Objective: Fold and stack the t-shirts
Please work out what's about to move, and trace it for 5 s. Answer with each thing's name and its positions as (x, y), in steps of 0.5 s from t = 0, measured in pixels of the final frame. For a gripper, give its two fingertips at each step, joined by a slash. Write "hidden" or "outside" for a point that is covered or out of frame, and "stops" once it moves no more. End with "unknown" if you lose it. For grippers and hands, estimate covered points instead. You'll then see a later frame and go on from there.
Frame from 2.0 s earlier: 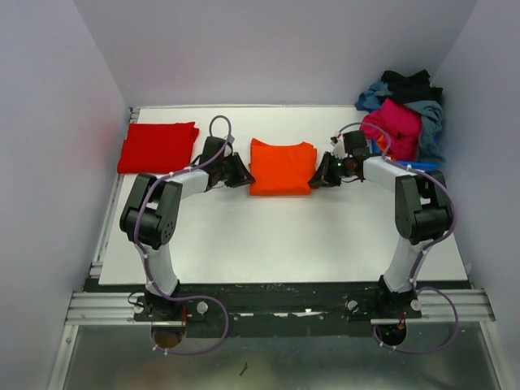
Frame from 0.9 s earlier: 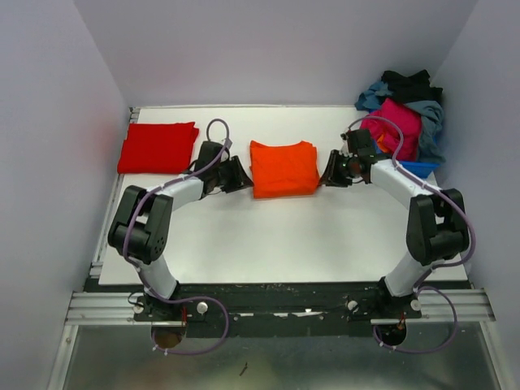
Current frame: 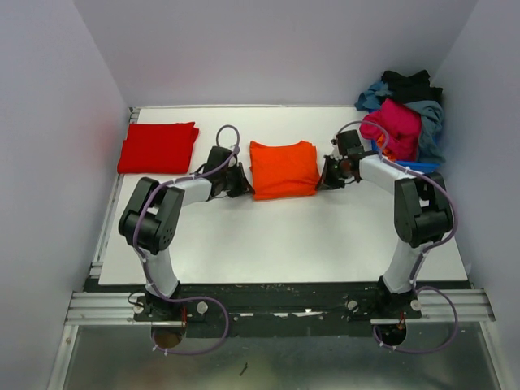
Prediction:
folded orange t-shirt: (284, 171) (284, 171) (284, 171) (284, 171) (284, 171) (284, 171) (283, 170) (280, 174) (277, 173) stops
robot's left gripper: (254, 191)/(254, 191) (243, 188)/(253, 186) (241, 170)/(257, 163) (245, 163)/(258, 157) (245, 160)/(254, 155) (249, 156)/(259, 151) (256, 153)/(256, 153) (249, 153)/(249, 153) stops
robot's right gripper: (318, 188)/(318, 188) (315, 181)/(330, 184) (308, 154)/(323, 161) (308, 153)/(320, 159) (306, 157)/(315, 162) (304, 159)/(309, 163) (303, 161)/(303, 161) (304, 159)/(305, 160) (298, 156)/(311, 163) (297, 153)/(306, 158) (294, 156)/(294, 156)

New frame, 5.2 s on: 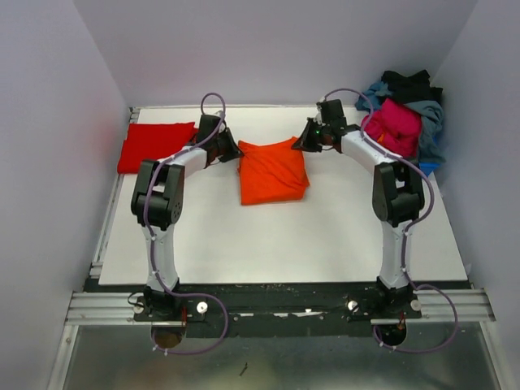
folded orange t-shirt: (272, 172) (229, 149) (184, 147) (160, 148) (155, 152) stops
robot's left gripper: (242, 154)/(242, 154) (192, 140)/(192, 140) (132, 128)/(132, 128) (120, 127)/(120, 127) (114, 134)/(114, 134) (119, 137)/(119, 137) (123, 130)/(123, 130) (125, 132)/(137, 124) (112, 132)/(128, 122) (107, 138)/(124, 128) (108, 145)/(125, 135)
robot's right gripper: (292, 148)/(292, 148) (240, 127)/(240, 127) (194, 129)/(194, 129) (180, 130)/(180, 130) (171, 135)/(171, 135) (177, 137)/(177, 137) (179, 132)/(182, 132) (201, 123)/(216, 126) (229, 115)/(244, 118) (234, 126)/(249, 128) (240, 132)/(254, 134)

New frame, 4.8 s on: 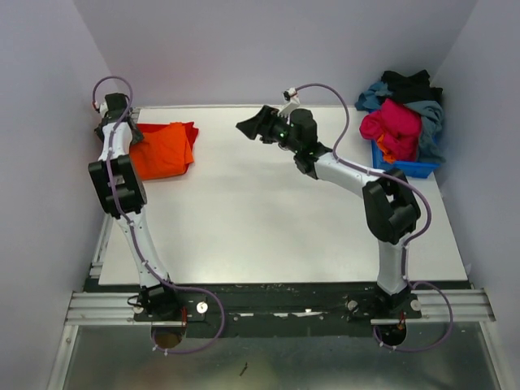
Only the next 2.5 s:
robot's left gripper: (115, 153)/(132, 144) (110, 132)/(123, 124) (143, 143)/(143, 143) (123, 147)/(136, 139) (139, 150)/(156, 139) (194, 180)/(218, 172)
robot's right gripper: (237, 126)/(251, 128) (250, 131)/(261, 132) (266, 134)/(275, 135) (276, 137)/(286, 139) (299, 156)/(315, 159) (327, 193)/(348, 196)

